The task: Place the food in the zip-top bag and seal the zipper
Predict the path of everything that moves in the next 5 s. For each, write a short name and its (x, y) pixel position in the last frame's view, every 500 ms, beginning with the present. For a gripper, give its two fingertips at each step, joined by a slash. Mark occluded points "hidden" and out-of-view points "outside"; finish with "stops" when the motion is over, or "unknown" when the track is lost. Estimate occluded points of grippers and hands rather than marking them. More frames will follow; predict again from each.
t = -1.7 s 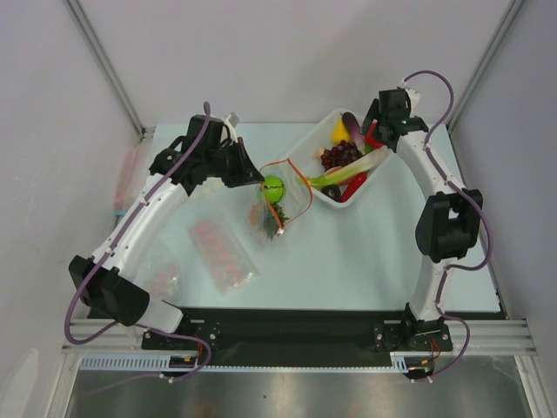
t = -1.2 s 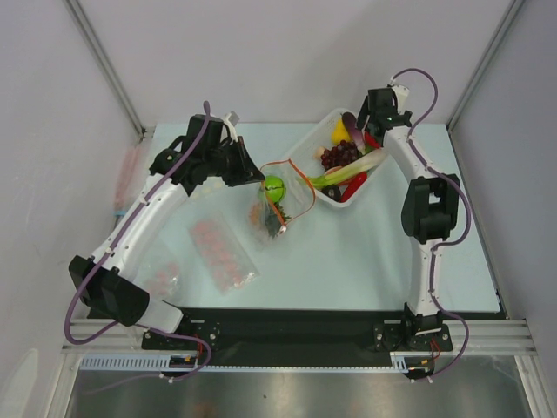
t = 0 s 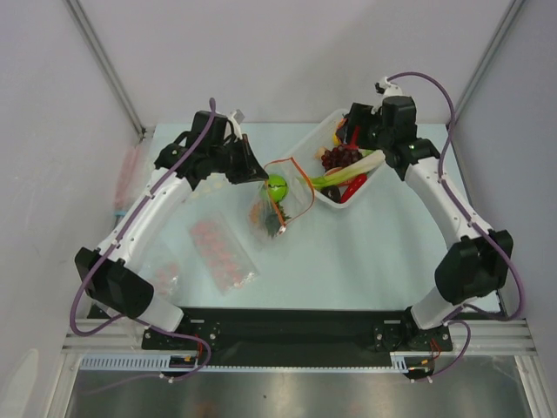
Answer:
clear zip-top bag with orange zipper: (281, 199) (281, 200) (281, 201) (282, 202) (283, 201) (287, 191) (281, 186) (264, 196) (256, 202) (265, 196) (272, 193)
red tomato: (353, 135) (319, 167) (292, 198) (294, 207) (295, 204) (295, 192) (287, 188) (272, 199) (266, 204) (274, 198) (281, 195)
green round fruit: (275, 187) (275, 187) (274, 187) (273, 187) (273, 186) (284, 178) (281, 174) (262, 184) (251, 188) (259, 182) (265, 179)
toy pineapple: (267, 217) (267, 217) (267, 217) (267, 218) (269, 218) (285, 213) (281, 208) (255, 216) (244, 220) (252, 215) (258, 212)
clear bag with pink dots: (222, 253) (222, 253) (222, 253) (222, 253) (222, 253) (222, 253) (222, 253) (216, 257) (211, 260) stops
robot's left gripper: (267, 177)/(267, 177) (268, 175)/(268, 175) (267, 176)/(267, 176) (267, 176)/(267, 176) (267, 176)/(267, 176) (263, 176)/(263, 176) (237, 169)/(237, 169) (246, 182)/(246, 182) (240, 184)/(240, 184) (249, 170)/(249, 170) (258, 170)/(258, 170)
robot's right gripper: (339, 133)/(361, 136) (288, 170)/(305, 162) (280, 195)/(301, 183) (297, 190)/(317, 183) (311, 196)/(321, 195) (305, 163)/(305, 163) (309, 166)/(309, 166) (287, 182)/(302, 179) (310, 162)/(329, 162) (329, 176)/(350, 178) (327, 189)/(347, 191)

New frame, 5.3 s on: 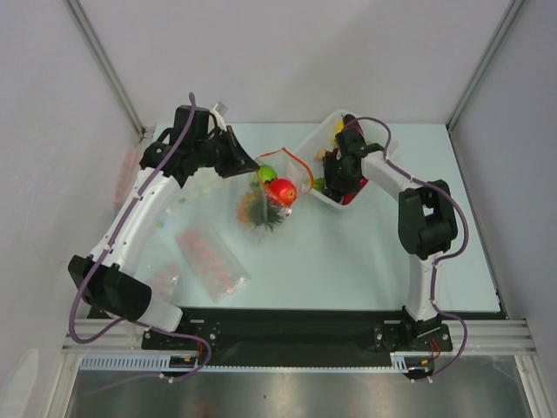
clear zip-top bag with orange zipper: (272, 191) (273, 190) (274, 191) (274, 192) (273, 191) (273, 190) (274, 189) (276, 198) (281, 202) stops
red tomato: (281, 192) (282, 192) (284, 192) (285, 192) (284, 191) (284, 190) (286, 189) (288, 199) (292, 205) (289, 203) (290, 200)
dark round fruit: (332, 192) (336, 175) (317, 159) (281, 166) (261, 183) (257, 188) (258, 188) (260, 197) (264, 201) (265, 198) (267, 197)
green round fruit: (265, 177) (266, 176) (268, 177) (270, 177) (269, 175) (269, 174) (269, 173) (271, 184) (281, 190) (285, 187) (288, 185)
toy pineapple: (259, 210) (260, 209) (262, 210) (262, 210) (259, 208) (259, 207) (261, 208) (263, 219) (268, 225) (272, 224) (276, 222)
robot's left gripper: (258, 167)/(258, 167) (259, 166)/(259, 166) (261, 168)/(261, 168) (261, 168)/(261, 168) (263, 160)/(263, 160) (262, 161)/(262, 161) (263, 161)/(263, 161) (265, 174)/(265, 174) (269, 177)/(269, 177) (288, 170)/(289, 169) (273, 179)/(295, 175)
robot's right gripper: (325, 193)/(342, 194) (332, 175)/(350, 177) (320, 149)/(336, 150) (278, 164)/(292, 162) (259, 181)/(274, 178) (277, 171)/(296, 168) (305, 172)/(328, 173) (307, 188)/(321, 190) (306, 193)/(306, 193) (295, 191)/(295, 191) (298, 187)/(298, 187)

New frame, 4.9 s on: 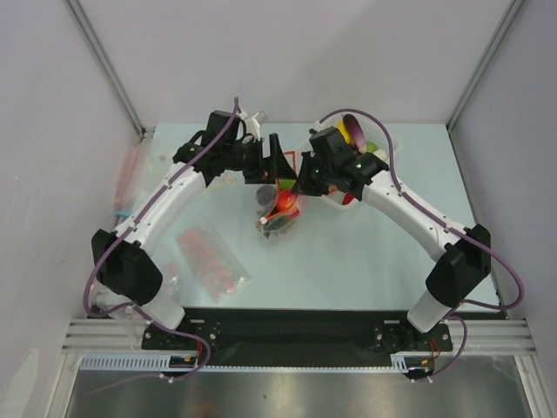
clear zip-top bag with orange zipper: (280, 200) (285, 195) (285, 195) (285, 195) (285, 195) (287, 198) (289, 215) (286, 221) stops
red tomato: (287, 202) (294, 197) (295, 197) (295, 197) (295, 197) (297, 198) (296, 213) (294, 222) stops
dark round fruit: (266, 196) (269, 198) (270, 198) (270, 198) (270, 198) (271, 201) (274, 213) (272, 219) stops
green round fruit: (287, 185) (288, 185) (287, 185) (286, 185) (286, 185) (286, 188) (293, 206) (293, 211) stops
toy pineapple: (275, 223) (277, 221) (278, 221) (278, 221) (278, 222) (280, 225) (283, 240) (284, 247) stops
robot's left gripper: (277, 182)/(296, 177) (255, 197)/(278, 203) (262, 222)/(286, 239) (274, 213)/(297, 231) (284, 217)/(301, 232) (289, 225)/(294, 230) (281, 227)/(281, 227) (271, 247)/(271, 247) (273, 254)/(273, 254) stops
robot's right gripper: (294, 190)/(294, 190) (306, 182)/(306, 182) (304, 184)/(304, 184) (304, 183)/(304, 183) (305, 183)/(305, 183) (305, 182)/(305, 182) (307, 187)/(319, 190) (298, 200)/(307, 188) (289, 220)/(287, 200) (283, 240)/(276, 223) (280, 255)/(271, 239)

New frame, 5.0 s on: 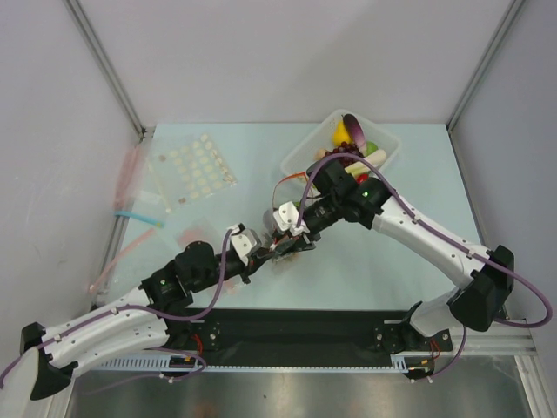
clear zip-top bag with orange zipper: (285, 222) (286, 222) (294, 229) (300, 236) (297, 244) (290, 253) (286, 248) (287, 240) (295, 228) (302, 214) (301, 212)
red tomato: (296, 224) (297, 225) (305, 232) (306, 238) (301, 245) (294, 252) (288, 247) (288, 239) (297, 223) (302, 206) (303, 205)
dark round fruit: (273, 219) (274, 219) hidden hidden hidden (291, 235) (290, 231) (292, 224) (294, 211) hidden hidden
green round fruit: (295, 212) (297, 212) (309, 219) (317, 227) (314, 239) (308, 254) (306, 255) (307, 250) (314, 238) (316, 226) (318, 226)
toy pineapple: (284, 247) (285, 247) (285, 249) (285, 251) (280, 256) (274, 261) (270, 256) (271, 247) (279, 236) (284, 222) (285, 219)
robot's left gripper: (275, 252)/(275, 252) (274, 253)/(274, 253) (271, 248)/(274, 254) (273, 248)/(273, 248) (264, 244)/(264, 244) (249, 236)/(249, 236) (239, 226)/(239, 226) (233, 219)/(233, 219) (249, 203)/(249, 203) (252, 161)/(279, 173) (220, 162)/(253, 157)
robot's right gripper: (280, 255)/(272, 238) (275, 251)/(271, 244) (270, 245)/(270, 245) (270, 245)/(270, 245) (278, 240)/(278, 240) (309, 236)/(309, 236) (325, 236)/(325, 236) (338, 231)/(338, 231) (349, 221)/(349, 221) (346, 189)/(368, 179) (375, 150)/(405, 161)

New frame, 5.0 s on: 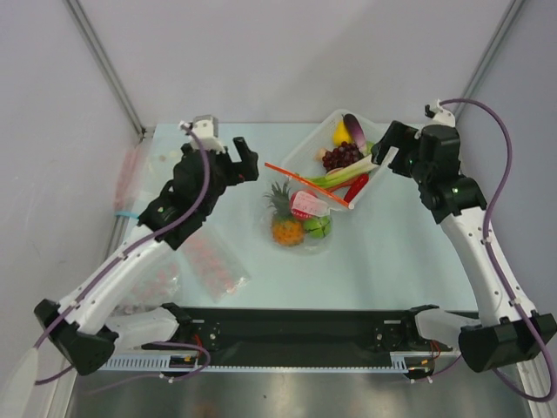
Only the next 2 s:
robot's left gripper: (222, 158)/(255, 154) (211, 227)/(235, 215) (210, 241)/(234, 229) stops
robot's right gripper: (375, 148)/(405, 158) (388, 207)/(415, 223) (384, 220)/(412, 236) stops

